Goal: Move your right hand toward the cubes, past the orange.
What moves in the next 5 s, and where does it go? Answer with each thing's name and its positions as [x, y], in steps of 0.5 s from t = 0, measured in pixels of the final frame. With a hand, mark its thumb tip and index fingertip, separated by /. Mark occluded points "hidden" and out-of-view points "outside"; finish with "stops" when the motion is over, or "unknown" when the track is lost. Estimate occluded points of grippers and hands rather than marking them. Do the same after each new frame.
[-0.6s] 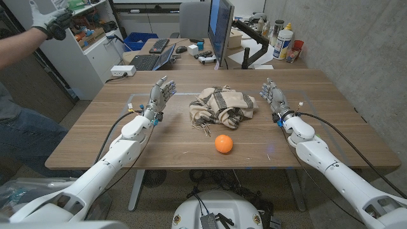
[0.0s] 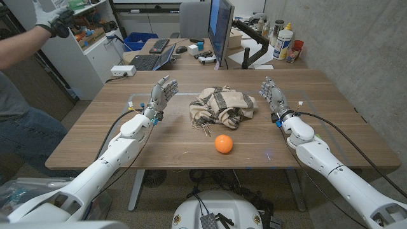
right robot hand: [266, 77]/[263, 83] [268, 76]/[265, 81] [270, 76]/[267, 80] [272, 76]/[269, 79] [275, 76]/[272, 78] [277, 76]/[273, 77] [280, 77]/[275, 76] [282, 79]/[278, 76] [284, 80]/[279, 77] [287, 82]/[282, 79] [292, 85]/[288, 79]
gloved human hand on the left: [34, 0]/[67, 6] [33, 0]/[66, 5] [32, 0]/[64, 3] [30, 0]/[62, 1] [29, 0]/[60, 0] [26, 0]/[54, 0] [23, 0]/[50, 0] [21, 2]/[46, 0] [19, 6]/[42, 0] [16, 6]/[39, 0] [15, 9]/[35, 0]
gloved human hand on the right: [54, 20]/[71, 10] [53, 19]/[69, 9] [53, 18]/[68, 7] [52, 18]/[67, 6] [51, 18]/[65, 4] [50, 16]/[62, 3] [49, 16]/[59, 1] [49, 16]/[56, 2] [46, 18]/[53, 4] [44, 17]/[51, 2] [40, 18]/[48, 2]

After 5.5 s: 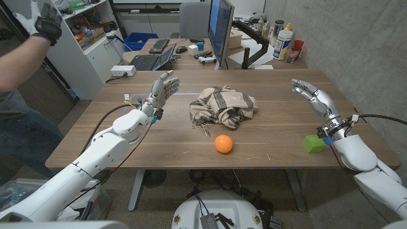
left robot hand: [172, 71]/[178, 78] [173, 69]/[179, 77] [174, 69]/[179, 76] [175, 69]/[181, 76] [177, 69]/[182, 76] [179, 69]/[184, 77] [181, 69]/[185, 77] stops
right robot hand: [296, 88]/[292, 80] [299, 92]/[296, 83] [301, 96]/[300, 87] [303, 101]/[301, 92] [306, 105]/[303, 95] [309, 110]/[307, 98] [310, 115]/[310, 104] [310, 120]/[311, 109] [308, 124]/[308, 113] [304, 128]/[305, 116] [302, 130]/[303, 118]
gloved human hand on the left: [14, 13]/[33, 1] [15, 17]/[34, 4] [17, 22]/[32, 10] [19, 27]/[34, 14] [23, 32]/[36, 17] [28, 36]/[40, 22] [31, 40]/[42, 28] [30, 44]/[41, 33] [31, 48]/[43, 37] [32, 51]/[45, 41] [33, 52]/[46, 42]
gloved human hand on the right: [36, 19]/[46, 3] [35, 23]/[47, 6] [32, 26]/[45, 10] [31, 30]/[46, 13] [30, 33]/[48, 16] [31, 37]/[53, 20] [28, 43]/[54, 26] [25, 46]/[52, 29] [26, 49]/[54, 33] [27, 53]/[55, 37] [28, 54]/[55, 38]

